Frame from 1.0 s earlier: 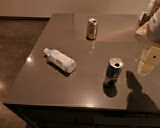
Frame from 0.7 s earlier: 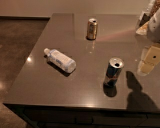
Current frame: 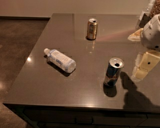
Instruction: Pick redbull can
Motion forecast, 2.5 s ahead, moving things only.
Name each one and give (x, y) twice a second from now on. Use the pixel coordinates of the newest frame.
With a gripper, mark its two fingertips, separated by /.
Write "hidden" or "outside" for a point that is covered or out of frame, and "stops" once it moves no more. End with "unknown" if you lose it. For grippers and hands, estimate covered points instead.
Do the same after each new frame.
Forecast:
blue Red Bull can: (114, 72) (114, 72) (114, 72) (113, 72) (113, 73) (112, 66)
robot gripper: (128, 39)/(134, 80) (119, 44)/(127, 85) (114, 47)/(122, 88) (110, 52)/(117, 85) (107, 62)/(110, 77) (106, 54)/(108, 68)

